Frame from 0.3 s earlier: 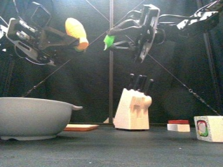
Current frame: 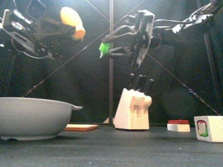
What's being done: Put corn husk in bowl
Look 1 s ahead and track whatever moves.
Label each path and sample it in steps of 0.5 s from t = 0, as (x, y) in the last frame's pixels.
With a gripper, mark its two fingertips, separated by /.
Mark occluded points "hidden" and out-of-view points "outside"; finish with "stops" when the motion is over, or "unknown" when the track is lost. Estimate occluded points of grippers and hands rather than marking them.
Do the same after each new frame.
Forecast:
green corn husk: (104, 49) (78, 62) (59, 65)
yellow toy corn cob: (72, 22) (44, 6) (42, 7)
left gripper: (75, 30)/(83, 37) (44, 12)/(57, 23) (41, 13)/(55, 24)
right gripper: (102, 40)/(104, 55) (74, 53)/(79, 67) (55, 55)/(61, 70)

